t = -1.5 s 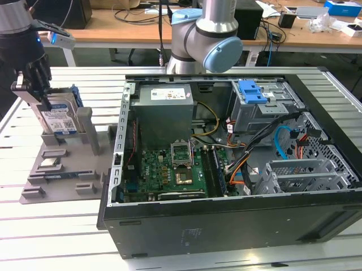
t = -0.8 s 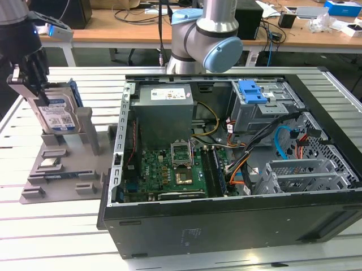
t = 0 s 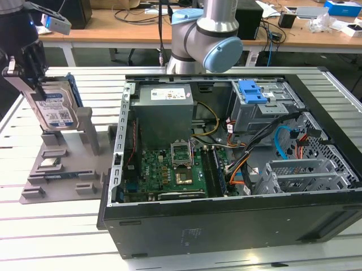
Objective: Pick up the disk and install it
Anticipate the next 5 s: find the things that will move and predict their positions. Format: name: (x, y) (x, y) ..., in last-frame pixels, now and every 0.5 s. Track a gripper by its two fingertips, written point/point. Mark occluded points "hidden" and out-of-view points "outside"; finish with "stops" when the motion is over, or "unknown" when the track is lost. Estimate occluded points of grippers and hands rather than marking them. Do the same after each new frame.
hard disk in blue caddy: (56, 104) (53, 99) (51, 94) (48, 89) (47, 83) (42, 69) (37, 55) (35, 50) (32, 44) (29, 37) (27, 30)
black two-finger gripper: (40, 100)/(42, 94) (37, 95)/(39, 89) (34, 89)/(37, 83) (30, 83)/(33, 77) (27, 77)/(30, 71) (20, 62)/(23, 57) (12, 47)/(16, 42) (8, 41)/(13, 36) (6, 36)/(10, 30) outside outside

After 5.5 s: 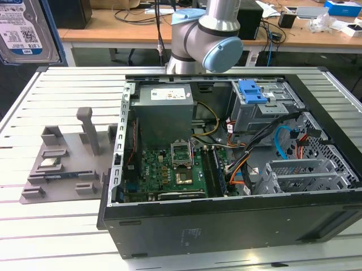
hard disk in blue caddy: (23, 20) (23, 17) (29, 17) (39, 17) (53, 17) (66, 17) (80, 17) (94, 17) (107, 17) (119, 17) (129, 17)
black two-finger gripper: outside outside (1, 3)/(6, 0) (11, 3)/(16, 0) (28, 3)/(32, 0) (45, 4)/(49, 0) (61, 4)/(64, 0) (76, 4)/(79, 0) (91, 5)/(93, 0) (105, 5)/(107, 1) (116, 5)/(118, 1)

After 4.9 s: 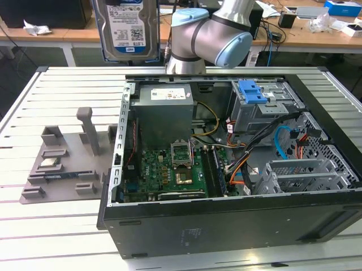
hard disk in blue caddy: (126, 17) (141, 17) (157, 17) (171, 17) (182, 17) (193, 17) (203, 17) (210, 18) (213, 22) (216, 28) (218, 33)
black two-finger gripper: (113, 5)/(115, 1) (129, 5)/(131, 1) (145, 5)/(146, 1) (161, 6)/(161, 1) (172, 6)/(172, 1) (184, 6)/(183, 2) (194, 6)/(193, 2) (201, 7)/(201, 2) (203, 11)/(203, 6) (206, 16)/(205, 10) (208, 21)/(207, 15)

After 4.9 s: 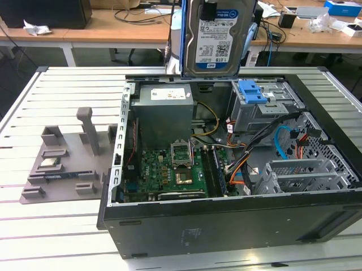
hard disk in blue caddy: (218, 32) (221, 38) (223, 43) (226, 48) (228, 53) (231, 58) (233, 64) (236, 72) (238, 79) (241, 86) (242, 91)
black two-finger gripper: (208, 20)/(206, 14) (210, 25)/(209, 19) (212, 31)/(211, 25) (214, 36)/(213, 30) (216, 42)/(215, 36) (219, 48)/(217, 41) (221, 56)/(219, 49) (223, 65)/(221, 57) (226, 74)/(223, 66) (228, 82)/(225, 74) (228, 87)/(226, 79)

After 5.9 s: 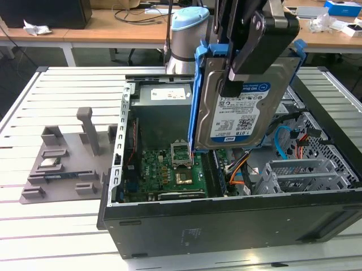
hard disk in blue caddy: (243, 99) (246, 105) (254, 107) (262, 107) (275, 107) (288, 107) (299, 107) (311, 107) (319, 107) (323, 107) (327, 107)
black two-finger gripper: (230, 97)/(227, 88) (232, 104)/(230, 95) (240, 106)/(237, 97) (250, 106)/(247, 97) (264, 106)/(260, 97) (278, 106)/(273, 97) (292, 106)/(287, 97) (306, 106)/(301, 97) (317, 106)/(311, 97) (321, 106)/(315, 97) (326, 106)/(319, 97)

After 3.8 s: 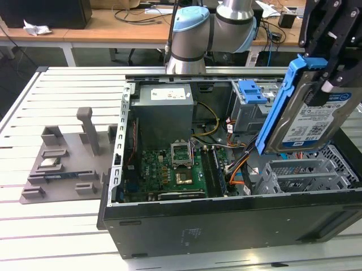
hard disk in blue caddy: (318, 107) (322, 107) (325, 107) (328, 107) (331, 110) (332, 115) (331, 125) (330, 131) (330, 134) (326, 139) (324, 142)
black two-finger gripper: (315, 106)/(309, 97) (320, 106)/(313, 97) (324, 106)/(317, 97) (326, 106)/(320, 97) (330, 108)/(323, 99) (332, 114)/(325, 105) (331, 124)/(324, 115) (330, 130)/(323, 121) (330, 134)/(323, 125) (326, 138)/(319, 129) (324, 141)/(317, 132)

